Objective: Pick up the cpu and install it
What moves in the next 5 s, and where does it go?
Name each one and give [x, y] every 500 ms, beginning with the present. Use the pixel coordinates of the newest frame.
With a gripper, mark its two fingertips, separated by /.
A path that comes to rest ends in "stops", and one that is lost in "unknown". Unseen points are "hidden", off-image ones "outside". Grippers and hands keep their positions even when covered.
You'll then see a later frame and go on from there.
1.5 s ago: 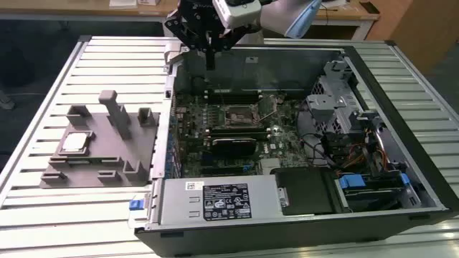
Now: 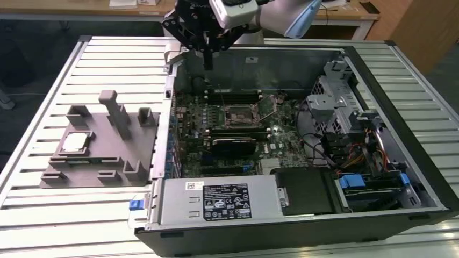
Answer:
gripper: [210, 72]/[210, 72] [207, 72]/[207, 72] [205, 72]/[205, 72] [204, 72]/[204, 72] [203, 72]/[203, 72] [201, 72]/[201, 72] [200, 72]/[200, 72] [199, 72]/[198, 72] [197, 72]/[197, 72] [195, 72]/[195, 72] [193, 72]/[193, 72]

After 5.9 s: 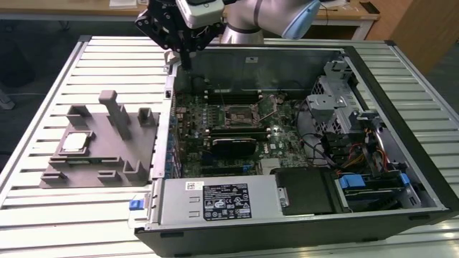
gripper: [189, 72]/[189, 72] [187, 72]/[186, 72] [184, 72]/[184, 72] [181, 72]/[181, 72] [178, 72]/[178, 72] [176, 72]/[175, 72] [172, 72]/[172, 72] [170, 72]/[169, 72] [167, 72]/[166, 72] [163, 72]/[163, 72] [160, 72]/[160, 72]

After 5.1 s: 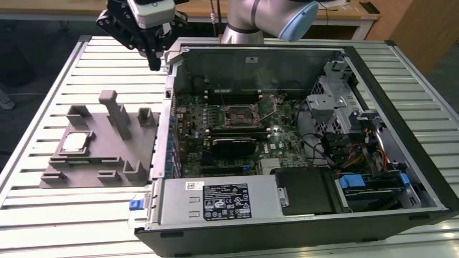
gripper: [159, 72]/[159, 72] [156, 72]/[156, 72] [152, 72]/[152, 72] [149, 72]/[149, 72] [146, 72]/[145, 72] [142, 72]/[142, 72] [138, 72]/[137, 72] [132, 73]/[131, 73] [126, 75]/[126, 75] [120, 77]/[120, 77] [114, 79]/[114, 79]

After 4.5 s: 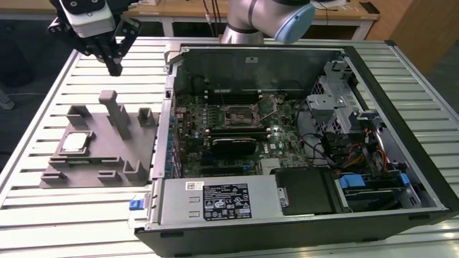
gripper: [120, 77]/[120, 77] [114, 79]/[114, 79] [108, 81]/[107, 81] [101, 83]/[101, 83] [95, 84]/[95, 84] [89, 86]/[89, 86] [84, 88]/[83, 88] [78, 90]/[78, 90] [74, 92]/[74, 92] [71, 95]/[71, 95] [70, 98]/[70, 98]

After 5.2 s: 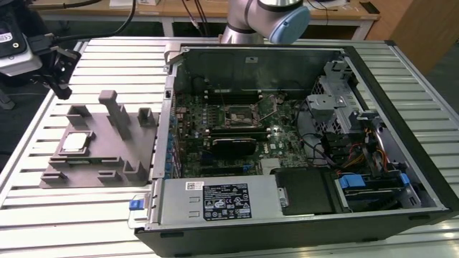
gripper: [70, 99]/[70, 99] [71, 102]/[71, 102] [71, 102]/[71, 102] [71, 102]/[71, 102] [69, 102]/[69, 102] [67, 102]/[66, 102] [64, 103]/[64, 103] [62, 103]/[61, 103] [60, 104]/[59, 104] stops

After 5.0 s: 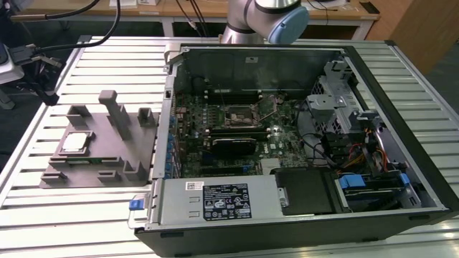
gripper: [58, 105]/[57, 105] [57, 106]/[57, 106] [58, 108]/[58, 108] [61, 111]/[60, 111] [63, 114]/[62, 114] [64, 116]/[64, 116] [65, 117]/[64, 117] [65, 119]/[65, 119] [66, 120]/[66, 120] [67, 122]/[67, 122] [68, 123]/[68, 123]

